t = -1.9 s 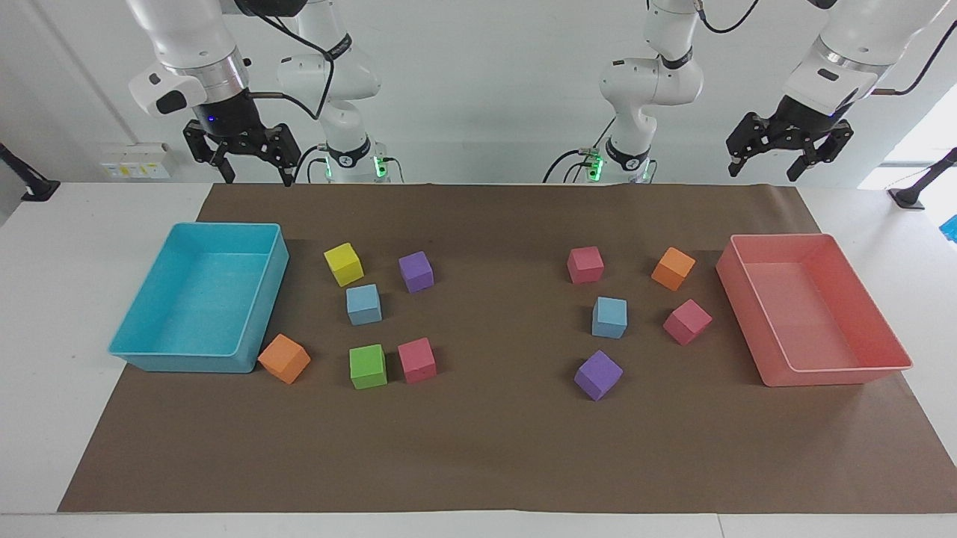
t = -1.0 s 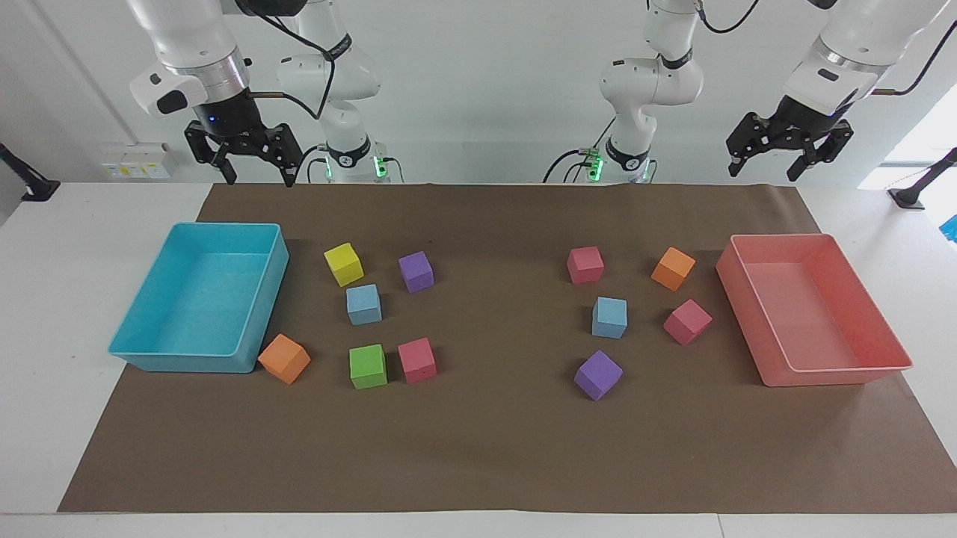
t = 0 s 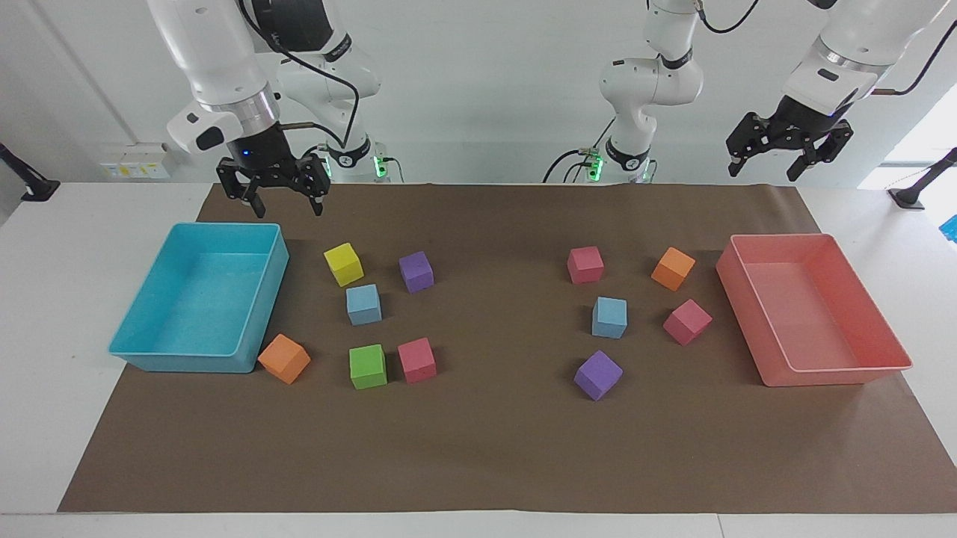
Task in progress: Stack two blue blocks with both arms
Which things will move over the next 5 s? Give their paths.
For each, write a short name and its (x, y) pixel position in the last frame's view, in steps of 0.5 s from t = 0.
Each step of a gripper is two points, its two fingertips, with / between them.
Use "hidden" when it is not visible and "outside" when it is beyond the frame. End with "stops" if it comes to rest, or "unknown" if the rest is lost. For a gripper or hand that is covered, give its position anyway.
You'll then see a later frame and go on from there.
blue block: (363, 303) (363, 303) (363, 303) (363, 303) (363, 303) (363, 303) (363, 303) (365, 305) (367, 305) (378, 299) (450, 295)
robot's right gripper: (297, 260)/(347, 249) (318, 290)/(362, 271) (335, 300)/(374, 280) (348, 312)/(384, 291) (347, 317)/(382, 296) (338, 311)/(374, 289) (342, 311)/(377, 289) (345, 316)/(379, 294) (353, 311)/(380, 298) (368, 299)/(396, 291) (436, 293)/(464, 284)

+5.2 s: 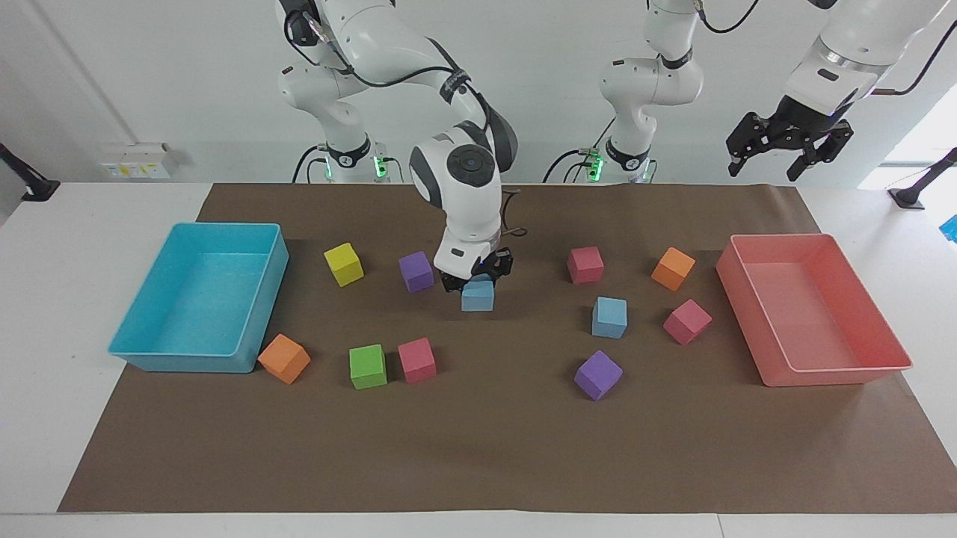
blue block: (477, 294) (498, 304) stops
robot's left gripper: (738, 174)/(793, 178) (738, 174)/(793, 178) (738, 174)/(793, 178) (738, 174)/(793, 178) (738, 174)/(793, 178) (732, 197)/(789, 201) (673, 256)/(725, 262) (642, 284)/(690, 290) (610, 305)/(654, 309) (598, 315)/(640, 320) (587, 311)/(628, 316)
robot's right gripper: (459, 295)/(486, 288) (487, 311)/(513, 302) (482, 312)/(507, 304) (476, 311)/(513, 299) (454, 296)/(498, 286) (426, 282)/(470, 269) (451, 282)/(467, 275) (455, 297)/(456, 297) (468, 311)/(469, 311) (467, 319)/(467, 319) (461, 313)/(461, 313)

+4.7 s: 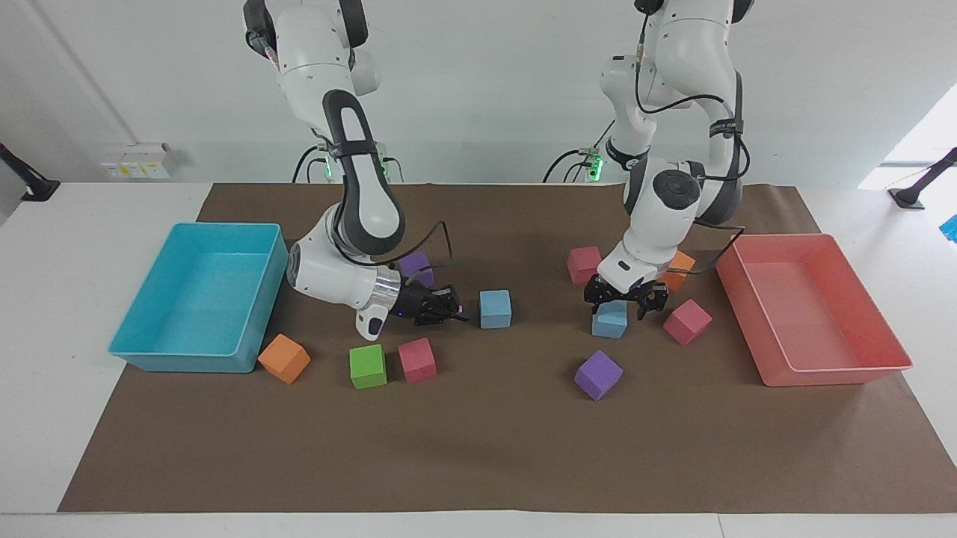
blue block: (609, 317) (609, 317) (609, 317) (609, 317) (609, 318) (610, 320) (575, 305) (520, 287) (493, 289) stops
robot's left gripper: (591, 313)/(633, 319) (586, 310)/(627, 316) (587, 310)/(628, 316) (589, 313)/(630, 318) (587, 317)/(628, 323) (597, 323)/(622, 326) (558, 303)/(585, 303) (502, 286)/(527, 284) (473, 290)/(498, 287) (480, 295)/(505, 292) (483, 298)/(508, 295)

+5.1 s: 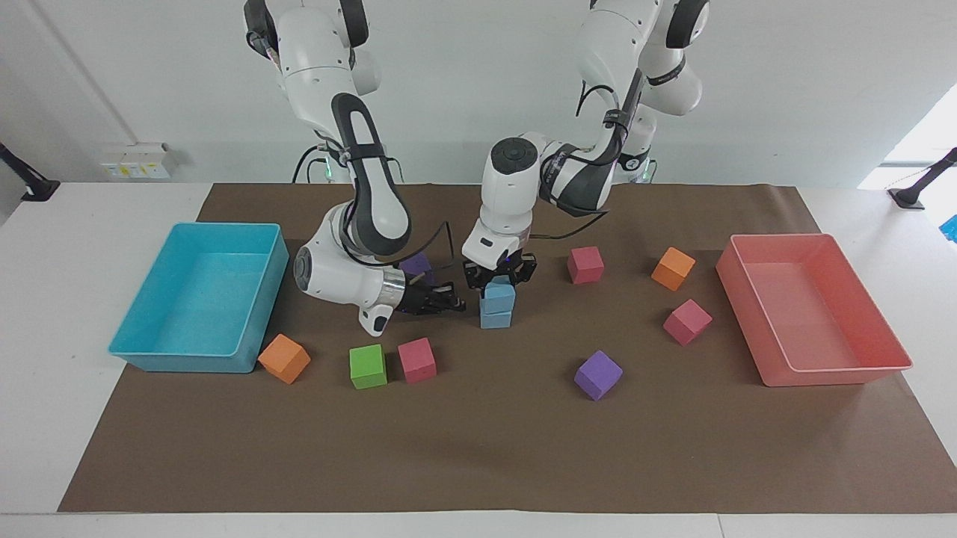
robot's left gripper: (484, 298)/(509, 295) (484, 298)/(509, 296) (484, 297)/(509, 296) (484, 297)/(509, 296) (475, 295)/(517, 295) (487, 290)/(531, 290) (556, 264)/(603, 264) (636, 272)/(685, 274) (698, 232)/(751, 233) (730, 197)/(785, 198) (734, 192)/(788, 193)
robot's right gripper: (462, 309)/(463, 309) (462, 309)/(463, 309) (462, 309)/(463, 309) (462, 309)/(463, 309) (462, 309)/(463, 309) (462, 309)/(462, 309) (452, 306)/(453, 306) (418, 304)/(429, 298) (364, 312)/(407, 294) (302, 291)/(353, 277) (237, 239)/(292, 234)

